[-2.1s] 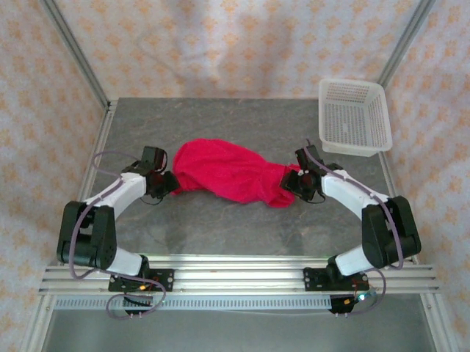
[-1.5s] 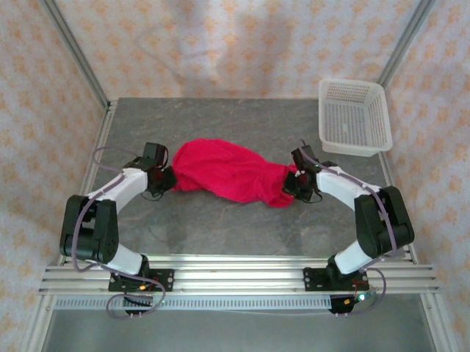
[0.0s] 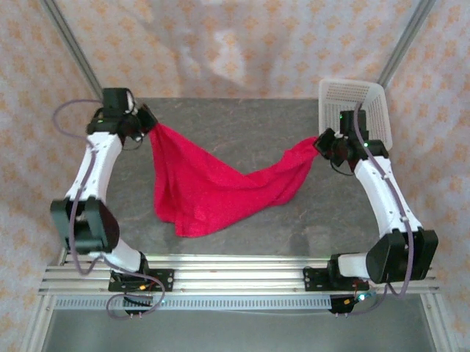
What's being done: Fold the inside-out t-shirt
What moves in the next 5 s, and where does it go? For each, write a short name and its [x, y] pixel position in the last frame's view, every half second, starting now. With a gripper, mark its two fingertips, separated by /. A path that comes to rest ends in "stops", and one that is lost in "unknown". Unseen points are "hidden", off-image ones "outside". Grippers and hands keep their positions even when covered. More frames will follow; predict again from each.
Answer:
red t-shirt: [220, 188] [220, 191] [220, 191] [215, 167] [209, 138] [213, 126] [219, 142] [224, 183] [224, 188] [222, 182] [220, 156]
robot's left gripper: [153, 120]/[153, 120] [155, 159]/[166, 154] [166, 195]/[176, 189] [173, 193]/[173, 193] [87, 84]/[88, 84] [82, 70]/[82, 69] [52, 46]/[52, 46] [149, 113]/[156, 106] [176, 162]/[189, 156] [172, 170]/[182, 164] [184, 150]/[198, 146]
robot's right gripper: [319, 145]/[319, 145] [317, 147]/[317, 147] [316, 148]/[316, 148] [316, 148]/[316, 148] [338, 107]/[338, 107] [355, 89]/[355, 89] [383, 72]/[383, 72] [304, 96]/[310, 101] [285, 152]/[295, 157] [281, 164]/[290, 169] [288, 151]/[299, 157]

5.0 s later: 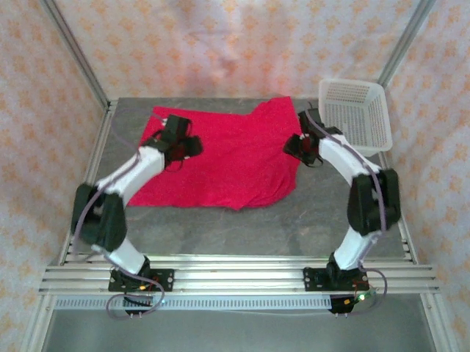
robot's left gripper: [182, 150]/[197, 146] [228, 199]/[242, 203] [240, 198]/[241, 199] [235, 179]/[236, 179] [242, 185]/[242, 185] [247, 167]/[248, 167] [243, 177]/[243, 177] [243, 177]/[243, 177] [243, 176]/[244, 176] [243, 178]/[243, 178] [239, 171]/[240, 171]
robot's right gripper: [288, 151]/[298, 156] [295, 183]/[305, 189] [280, 190]/[290, 196] [264, 182]/[264, 182] [294, 191]/[294, 191] [292, 148]/[296, 150] [275, 165]/[282, 170] [258, 174]/[266, 181] [264, 176]/[272, 183] [262, 181]/[263, 182] [296, 175]/[296, 175]

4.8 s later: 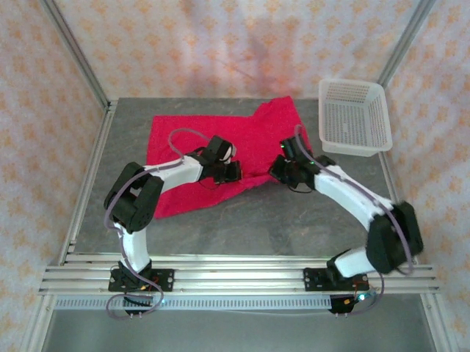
red t-shirt: [222, 155] [230, 158] [230, 159] [231, 160] [231, 160] [230, 160] [230, 158] [230, 159] [230, 160] [230, 163] [230, 166]
robot's left gripper: [240, 177]/[240, 177] [245, 173]/[246, 173] [247, 177]/[247, 177] [245, 181]/[245, 181] [245, 184]/[245, 184] [212, 172]/[226, 169] [169, 210]/[181, 205] [158, 211]/[168, 205] [154, 220]/[162, 214] [144, 198]/[145, 197] [130, 207]/[136, 201]
robot's right gripper: [274, 173]/[274, 173] [305, 211]/[306, 212] [285, 194]/[286, 195] [267, 198]/[270, 199] [271, 206]/[283, 211] [274, 206]/[274, 206] [283, 177]/[283, 177] [295, 194]/[295, 194] [295, 191]/[295, 191] [292, 175]/[292, 175] [291, 212]/[303, 216]

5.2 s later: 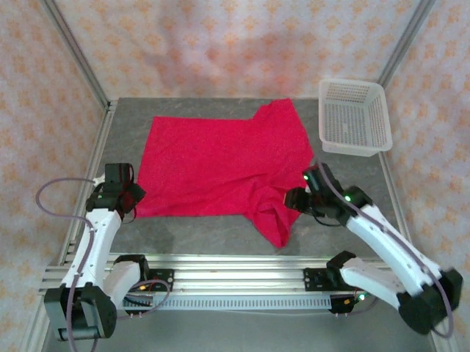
red t-shirt: [231, 167] [231, 167] [231, 152] [231, 150] [231, 150] [230, 152] [231, 155] [231, 155] [231, 155] [231, 161] [230, 165]
robot's left gripper: [128, 200]/[136, 193] [158, 189]/[164, 184] [153, 156]/[157, 151] [154, 153]/[160, 148] [159, 186]/[165, 181] [154, 190]/[158, 185] [152, 184]/[156, 180] [151, 183]/[155, 179] [152, 185]/[156, 181] [150, 183]/[153, 180] [146, 182]/[149, 179]
robot's right gripper: [289, 201]/[301, 204] [284, 178]/[291, 181] [286, 152]/[293, 156] [277, 161]/[281, 162] [271, 180]/[281, 181] [270, 182]/[270, 182] [269, 202]/[283, 205] [252, 201]/[259, 201] [257, 215]/[266, 214] [254, 212]/[254, 212] [255, 218]/[271, 218]

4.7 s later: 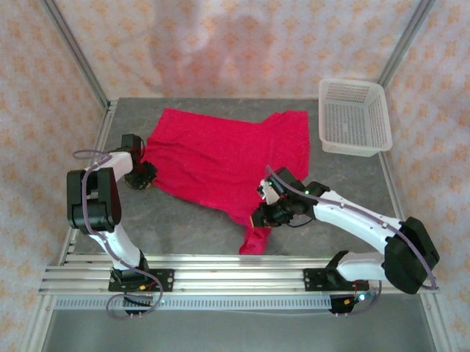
red t-shirt: [232, 165] [228, 165] [227, 162] [228, 156] [227, 156] [226, 155] [224, 143] [222, 140] [223, 172] [223, 191] [223, 191]
robot's left gripper: [149, 183]/[152, 180] [144, 175]/[147, 172] [152, 178]/[155, 175] [133, 189]/[141, 182] [137, 199]/[145, 192] [139, 192]/[139, 192] [105, 129]/[106, 129] [57, 96]/[57, 96] [125, 111]/[126, 111] [149, 140]/[162, 131] [164, 179]/[176, 171]
robot's right gripper: [253, 224]/[257, 224] [269, 204]/[284, 208] [272, 156]/[285, 159] [285, 187]/[298, 189] [277, 211]/[288, 213] [283, 203]/[283, 203] [318, 123]/[318, 123] [367, 88]/[367, 88] [301, 85]/[301, 85] [283, 124]/[298, 127] [282, 152]/[287, 154]

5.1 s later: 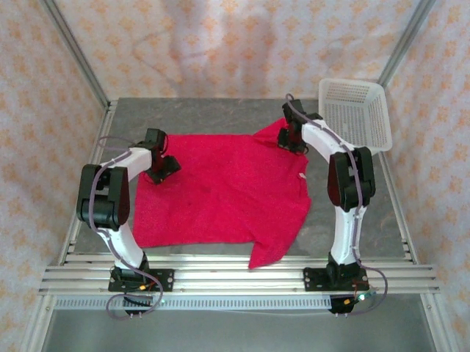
red t-shirt: [222, 191] [222, 191] [222, 191] [222, 191] [223, 186] [223, 186] [223, 187] [225, 174] [226, 164] stops
robot's left gripper: [163, 178]/[176, 170] [162, 175]/[174, 167] [162, 174]/[174, 166] [162, 173]/[173, 166] [161, 173]/[173, 165] [162, 173]/[174, 165] [164, 159]/[174, 151] [166, 135]/[176, 127] [157, 147]/[170, 138] [150, 196]/[161, 185] [154, 189]/[166, 178]
robot's right gripper: [284, 147]/[288, 148] [281, 121]/[286, 124] [281, 125]/[287, 127] [283, 125]/[283, 125] [280, 92]/[280, 92] [275, 102]/[282, 110] [277, 138]/[283, 144] [283, 114]/[288, 119] [273, 125]/[283, 131] [280, 192]/[290, 198] [285, 207]/[293, 212]

